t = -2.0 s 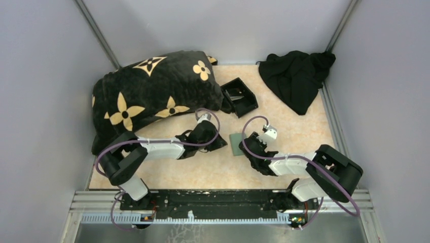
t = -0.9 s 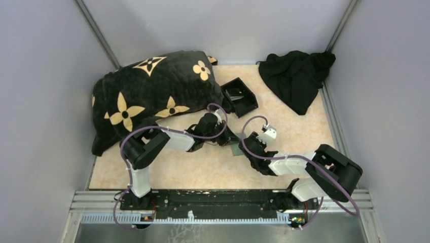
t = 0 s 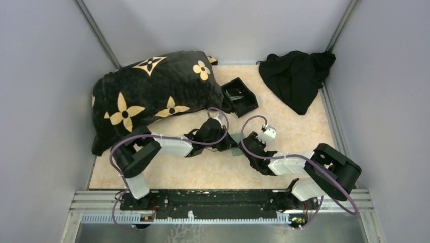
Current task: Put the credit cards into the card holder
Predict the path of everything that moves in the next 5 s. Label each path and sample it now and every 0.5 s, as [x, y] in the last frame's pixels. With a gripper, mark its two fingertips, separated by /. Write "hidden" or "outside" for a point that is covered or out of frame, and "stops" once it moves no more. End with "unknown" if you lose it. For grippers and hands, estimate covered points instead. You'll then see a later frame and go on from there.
green card holder: [239, 144] [239, 144] [239, 144] [239, 144] [236, 150] [229, 156] [230, 155] stops
robot's left gripper: [239, 145]/[239, 145] [240, 138]/[240, 138] [242, 134]/[242, 134] [242, 141]/[242, 141] [238, 147]/[238, 147] [226, 144]/[232, 142] [216, 159]/[222, 157] [218, 161]/[224, 159] [221, 155]/[226, 152] [222, 150]/[226, 148] [223, 150]/[226, 148]
robot's right gripper: [245, 142]/[249, 144] [245, 142]/[249, 144] [245, 142]/[249, 144] [245, 142]/[249, 144] [243, 143]/[248, 145] [240, 146]/[247, 148] [240, 149]/[247, 150] [239, 148]/[246, 149] [236, 148]/[242, 149] [234, 148]/[241, 148] [237, 150]/[243, 151]

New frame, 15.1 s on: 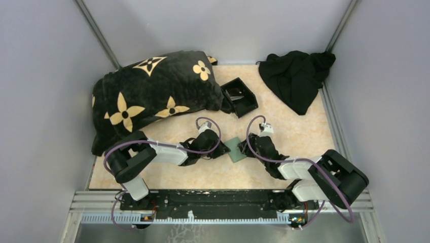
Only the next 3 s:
green card holder: [236, 150] [236, 150] [237, 149] [236, 151] [234, 156] [233, 160] [233, 160]
robot's left gripper: [228, 151]/[229, 150] [229, 151]/[230, 150] [229, 151]/[230, 150] [230, 150]/[231, 150] [230, 150]/[231, 150] [218, 147]/[226, 143] [198, 134]/[213, 130]
robot's right gripper: [239, 145]/[244, 146] [240, 146]/[245, 147] [241, 146]/[245, 148] [241, 146]/[246, 148] [241, 146]/[247, 147] [242, 151]/[251, 152] [246, 136]/[259, 135]

